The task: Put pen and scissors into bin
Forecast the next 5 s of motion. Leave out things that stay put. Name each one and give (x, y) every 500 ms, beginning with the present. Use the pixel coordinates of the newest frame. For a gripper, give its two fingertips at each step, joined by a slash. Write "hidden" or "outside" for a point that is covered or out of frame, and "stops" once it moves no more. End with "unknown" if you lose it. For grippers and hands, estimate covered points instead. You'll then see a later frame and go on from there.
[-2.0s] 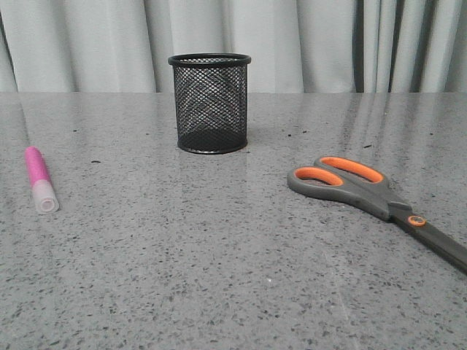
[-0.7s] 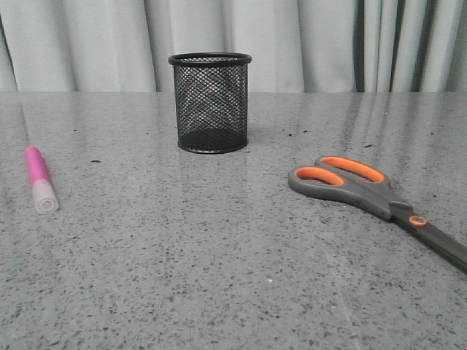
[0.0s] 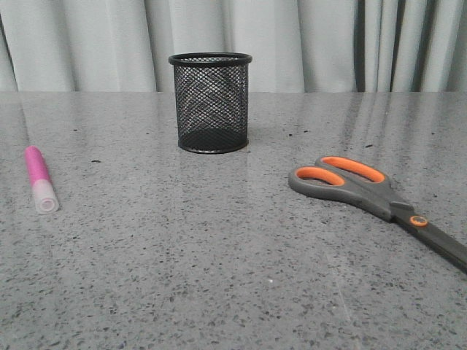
pink pen: (40, 179) (40, 179) (40, 179) (40, 179) (40, 178) (54, 160) (128, 92) (202, 24) (215, 34) (213, 65) (211, 89)
robot's left gripper: outside outside (5, 134)/(43, 127) (18, 171)/(55, 164) (30, 179)/(64, 174) (80, 153)/(89, 152) outside outside (235, 22)/(243, 19) (228, 32)/(257, 23) outside

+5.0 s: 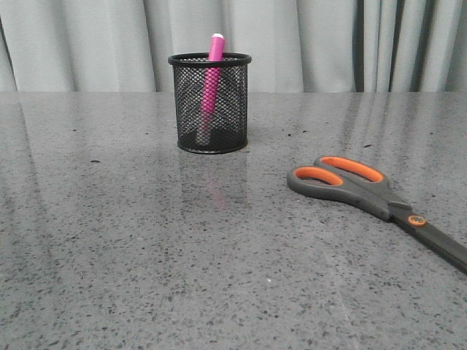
grey and orange scissors: (381, 203) (381, 203) (381, 203) (381, 203) (381, 203) (379, 202) (271, 6) (187, 3) (201, 5) (204, 26) (201, 33)
robot's right gripper: outside outside (381, 134)/(413, 122) (361, 209)/(403, 193) (361, 237)/(403, 218) (378, 233)/(396, 224) outside outside outside (184, 20)/(200, 19) (189, 36)/(204, 36)

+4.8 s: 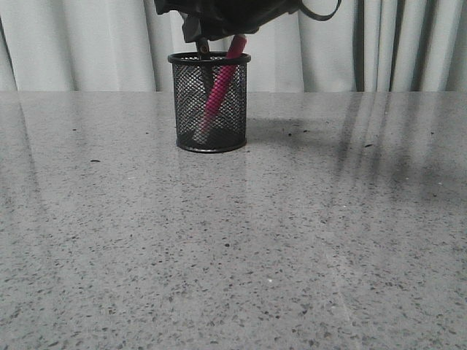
pink pen: (220, 89) (220, 88) (219, 89) (218, 89) (226, 87) stops
grey and orange scissors: (201, 41) (201, 22) (206, 33) (212, 48) (207, 54) (202, 58) stops
black mesh bin: (210, 103) (210, 103) (212, 103) (216, 104) (224, 104) (229, 104) stops
robot's right gripper: (188, 38)/(203, 36) (186, 30)/(202, 30) (189, 10)/(206, 9) (199, 50)/(214, 48) (194, 50)/(221, 48) outside outside outside stops

